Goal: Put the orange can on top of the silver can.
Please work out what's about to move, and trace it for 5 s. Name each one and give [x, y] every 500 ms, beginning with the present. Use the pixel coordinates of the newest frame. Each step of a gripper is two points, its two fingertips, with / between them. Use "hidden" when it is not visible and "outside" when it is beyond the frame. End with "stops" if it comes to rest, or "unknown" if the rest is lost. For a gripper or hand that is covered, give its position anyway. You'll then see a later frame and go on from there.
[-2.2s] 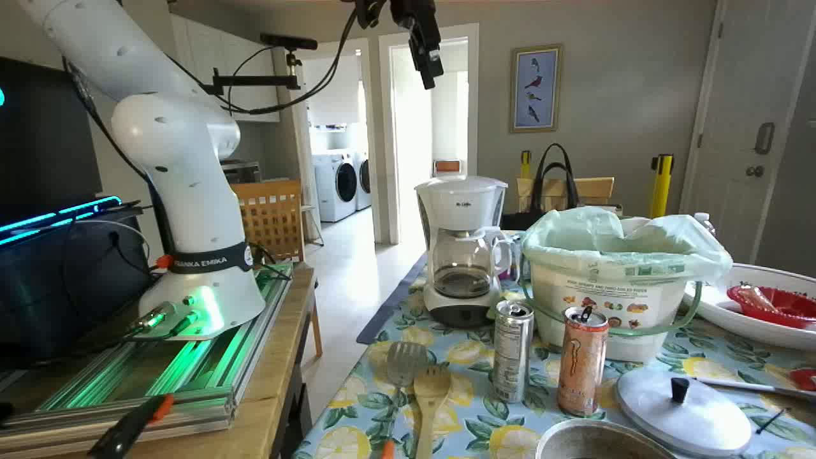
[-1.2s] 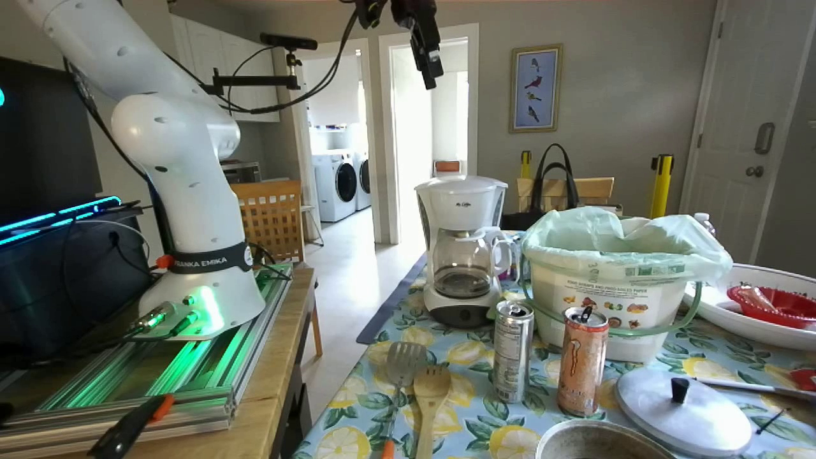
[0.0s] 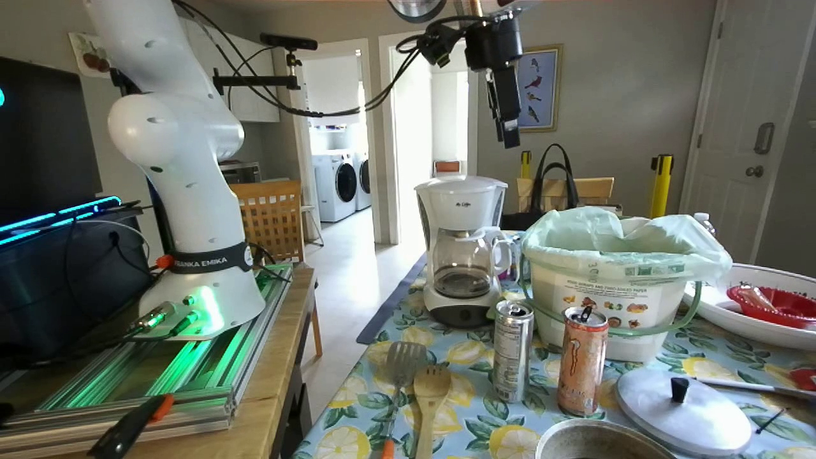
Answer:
orange can: [583, 362] [583, 362] [583, 362] [583, 362] [583, 362] [583, 362] [583, 362] [583, 362] [583, 362] [584, 362] [593, 347]
gripper: [513, 146]/[506, 141] [517, 184]/[515, 173] [517, 186]/[516, 175] [528, 218]/[526, 204] [583, 257]/[563, 240] [603, 287]/[575, 266] [602, 305]/[572, 283] [601, 322]/[570, 297] [600, 330]/[570, 304] [597, 333]/[577, 315] [604, 325]/[583, 308]

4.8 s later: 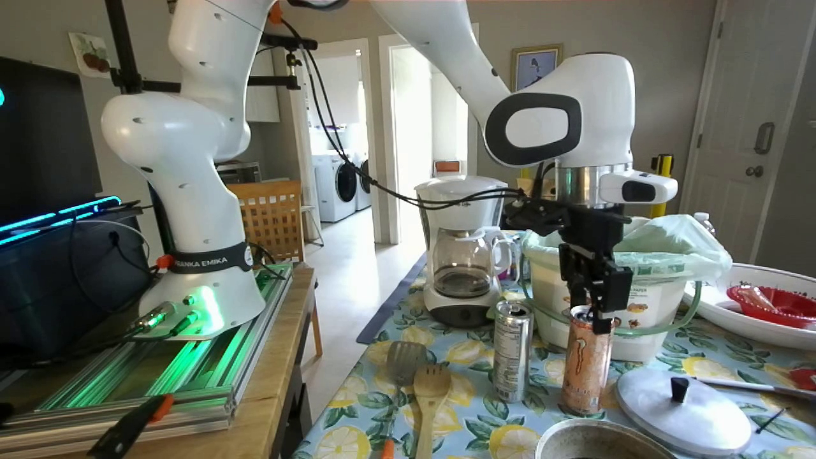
orange can: [587, 361] [603, 326] [593, 282] [566, 249] [535, 239] [517, 245] [514, 249] [516, 252] [516, 253] [515, 257] [517, 261]
gripper: [600, 332]/[579, 314] [614, 296]/[591, 282] [610, 241]/[586, 233] [573, 207]/[553, 202] [544, 193]/[524, 191] [527, 201]/[507, 198] [524, 205]/[504, 202] [526, 209]/[507, 206] [527, 210]/[507, 207] [526, 215]/[506, 211] [527, 219]/[508, 215]

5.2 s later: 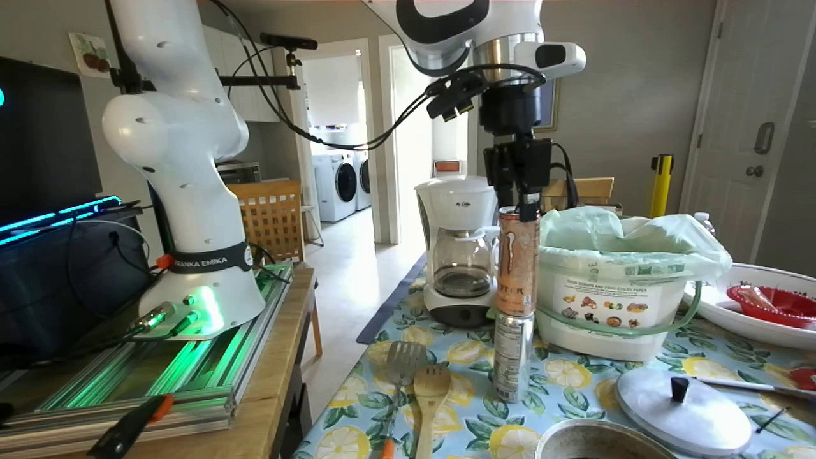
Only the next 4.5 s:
gripper: [528, 221]/[508, 216] [528, 222]/[508, 217] [532, 219]/[503, 213] [533, 219]/[503, 213] [533, 219]/[503, 213] [528, 210]/[499, 204] [514, 176]/[488, 175] [513, 139]/[486, 145] [499, 122]/[477, 130] [497, 110]/[479, 120]

